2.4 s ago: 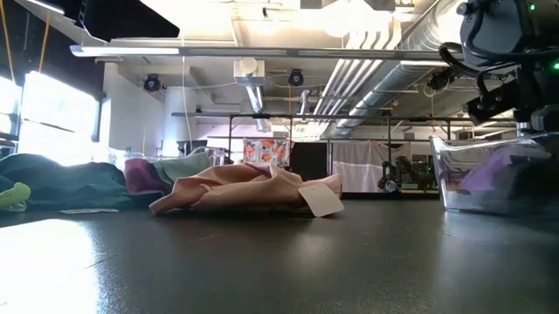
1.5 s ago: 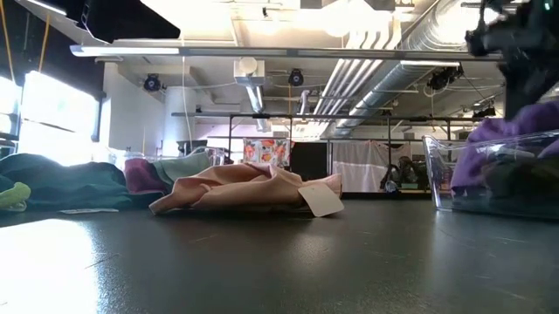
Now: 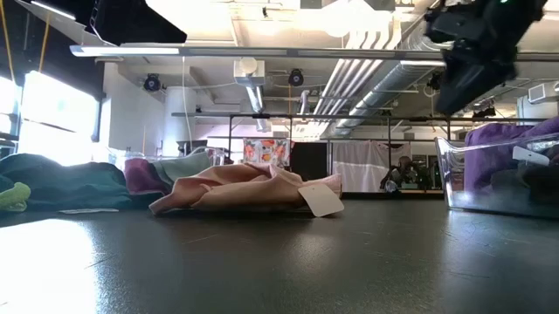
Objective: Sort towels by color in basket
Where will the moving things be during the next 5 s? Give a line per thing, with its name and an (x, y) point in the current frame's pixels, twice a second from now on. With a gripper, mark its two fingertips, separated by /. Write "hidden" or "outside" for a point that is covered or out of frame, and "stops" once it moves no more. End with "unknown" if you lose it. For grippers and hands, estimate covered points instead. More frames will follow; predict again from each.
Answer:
left gripper: (185, 42)/(186, 36) (185, 43)/(187, 37) (185, 43)/(187, 37) (187, 44)/(189, 37) (187, 44)/(189, 37) (186, 35)/(188, 27) (180, 13)/(185, 3) (147, 71)/(152, 58) (138, 96)/(143, 88) (124, 129)/(130, 124) (108, 162)/(115, 158)
right gripper: (435, 109)/(447, 116) (420, 151)/(430, 154) (438, 129)/(448, 133) (528, 145)/(536, 147) (542, 139)/(549, 141) (523, 114)/(529, 118) (454, 61)/(459, 70) (402, 47)/(404, 68) (372, 67)/(373, 87) (351, 78)/(349, 99) (348, 80)/(346, 101)

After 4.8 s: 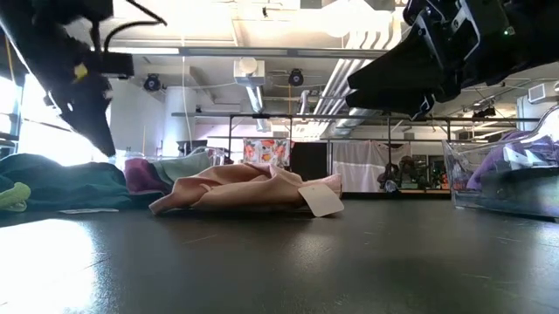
dark teal towel: (70, 184) (77, 185) (84, 186) (98, 185) (137, 173) (176, 141) (203, 119) (218, 121) (214, 117) (241, 103) (372, 68)
left gripper: (109, 157)/(114, 153) (107, 169)/(116, 166) (106, 180)/(118, 179) (117, 180)/(127, 179) (143, 150)/(148, 147) (170, 97)/(175, 92) (196, 39)/(199, 34) (211, 13)/(214, 7) (205, 14)/(210, 6) (191, 43)/(195, 37) (183, 64)/(186, 58)
right gripper: (348, 80)/(346, 101) (348, 80)/(346, 101) (348, 80)/(346, 101) (347, 80)/(346, 102) (337, 83)/(340, 105) (306, 57)/(311, 76) (254, 18)/(261, 37) (217, 12)/(223, 31) (203, 17)/(207, 29) outside outside

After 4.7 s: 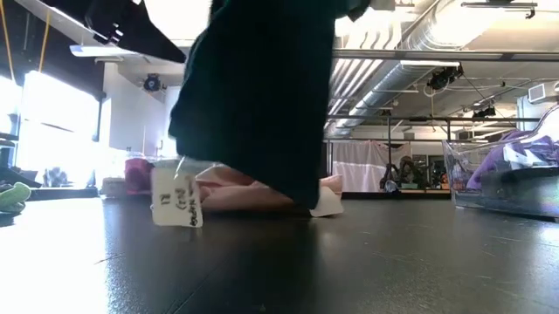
purple towel: (517, 161) (517, 161) (517, 161) (517, 161) (516, 166) (515, 170) (515, 170) (515, 170) (512, 174) (508, 178) (505, 177)
dark teal towel: (260, 94) (447, 51) (479, 53) (516, 55) (532, 88) (541, 120) (534, 105) (533, 105) (535, 126) (536, 148) (530, 140)
right gripper: outside outside outside outside outside (554, 118)/(557, 122) outside outside outside (529, 150)/(536, 152) (513, 112)/(522, 113)

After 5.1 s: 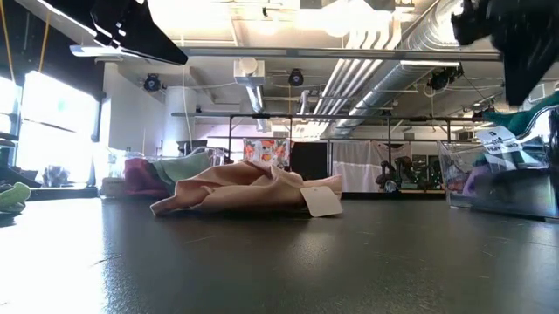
purple towel: (505, 177) (505, 178) (501, 178) (494, 176) (494, 175) (494, 175) (501, 176) (515, 176) (522, 175) stops
dark teal towel: (529, 138) (530, 145) (528, 153) (525, 152) (528, 143) (528, 143) (533, 143) (544, 143) (550, 142) stops
clear plastic bin: (506, 174) (506, 174) (503, 174) (498, 174) (498, 174) (498, 174) (504, 174) (513, 173) stops
left gripper: (184, 65)/(188, 58) (184, 65)/(188, 58) (184, 65)/(188, 58) (184, 65)/(188, 58) (184, 65)/(188, 58) (184, 65)/(188, 58) (184, 65)/(188, 58) (184, 65)/(188, 58) (185, 65)/(188, 58) (206, 84)/(210, 78) (240, 117)/(245, 111)
right gripper: (510, 104)/(519, 106) (527, 133)/(535, 134) (534, 157)/(542, 159) (531, 151)/(539, 152) (508, 104)/(520, 106) (405, 121)/(414, 126) (429, 146)/(435, 148) (461, 155)/(468, 155) (450, 113)/(457, 116) (422, 74)/(425, 83) (403, 54)/(400, 71)

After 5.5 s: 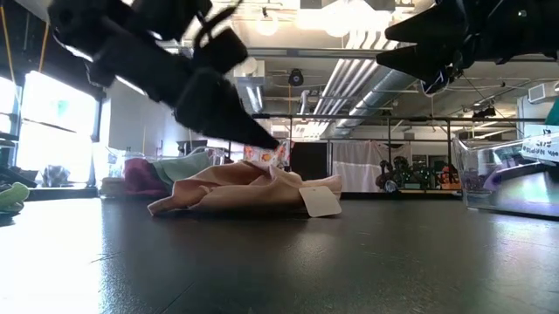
light pink towel: (246, 189) (247, 194) (242, 188) (215, 146) (180, 97) (164, 115) (162, 133) (159, 152) (158, 154) (157, 158) (157, 165)
left gripper: (274, 149)/(279, 143) (275, 183)/(280, 178) (268, 196)/(273, 191) (237, 144)/(241, 140) (198, 99)/(203, 95) (176, 122)/(181, 120) (169, 144)/(176, 142) (162, 167)/(171, 165) (162, 148)/(167, 146) (154, 153)/(157, 152) (153, 171)/(158, 171)
right gripper: (384, 33)/(376, 58) (382, 47)/(374, 72) (377, 63)/(370, 87) (365, 80)/(360, 103) stops

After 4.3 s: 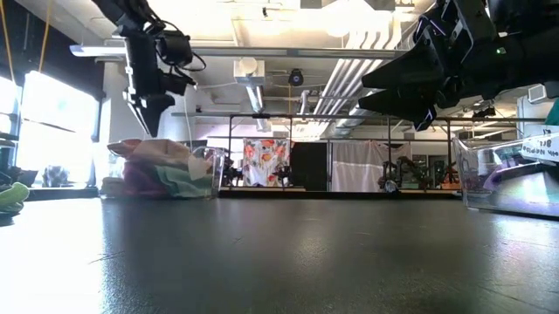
light pink towel: (157, 154) (157, 166) (158, 162) (158, 155) (156, 164) (154, 160) stops
left gripper: (153, 137)/(156, 136) (155, 177)/(159, 177) (156, 161)/(160, 161) (171, 150)/(175, 149) (171, 171)/(175, 170) (173, 133)/(176, 132) (195, 69)/(198, 67) outside outside outside outside

